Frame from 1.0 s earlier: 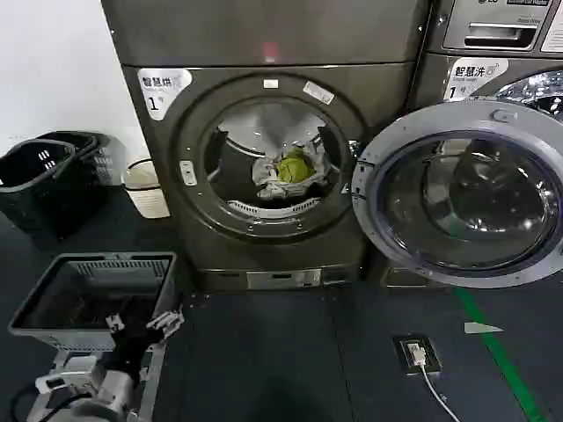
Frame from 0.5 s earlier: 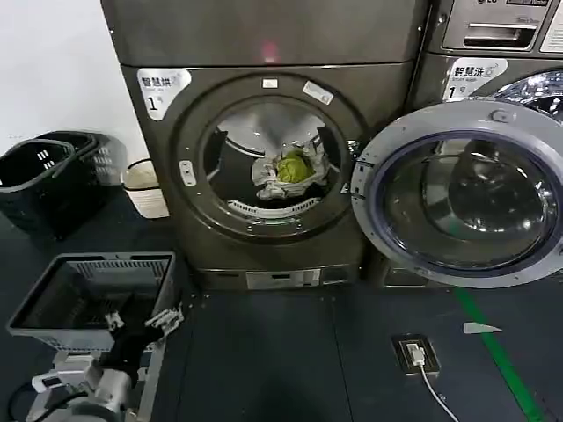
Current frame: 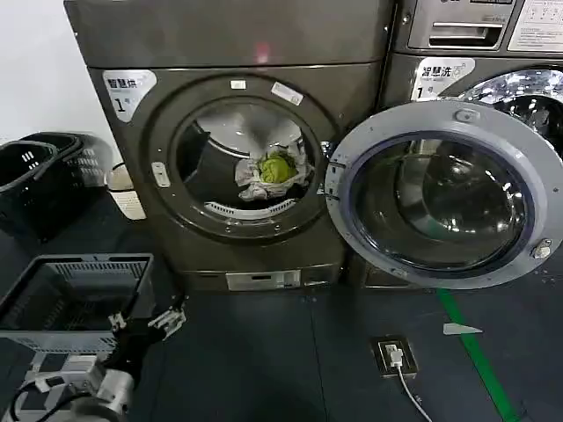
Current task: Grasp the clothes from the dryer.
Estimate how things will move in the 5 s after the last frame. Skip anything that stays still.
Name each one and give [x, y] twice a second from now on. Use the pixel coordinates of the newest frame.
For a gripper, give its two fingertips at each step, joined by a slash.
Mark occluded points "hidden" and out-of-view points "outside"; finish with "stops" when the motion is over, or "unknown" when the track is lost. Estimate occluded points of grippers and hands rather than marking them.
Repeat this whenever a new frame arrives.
dark blue garment: [292, 194] [279, 195] [272, 196] [265, 198] [262, 206] [260, 218] [259, 228] [257, 237] stops
black two-finger gripper: [135, 295]/[184, 292] [138, 294]/[185, 290] [139, 291]/[185, 287] [138, 287]/[185, 283] [134, 282]/[182, 279] [134, 278]/[181, 275] [135, 273]/[182, 272] [136, 269]/[183, 268] [147, 245]/[190, 244] [167, 207]/[204, 207] [187, 192]/[218, 194]

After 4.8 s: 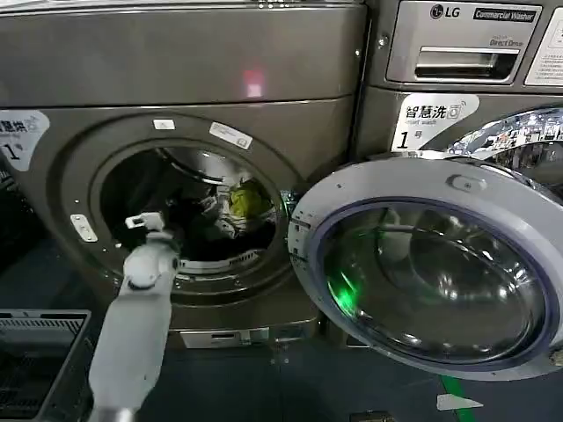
dark blue garment: [257, 241] [257, 241] [257, 241] [257, 241] [257, 240] [257, 240] [256, 234] [254, 221] [252, 207] [242, 200] [225, 197]
black two-finger gripper: [180, 190]/[214, 188] [197, 196]/[225, 202] [214, 202]/[236, 216] [228, 208]/[246, 228] [236, 213]/[248, 227] [243, 218]/[250, 226] [244, 216]/[248, 220] [235, 203]/[240, 206] [227, 190]/[232, 193] [216, 185]/[221, 187] [203, 185]/[209, 186]

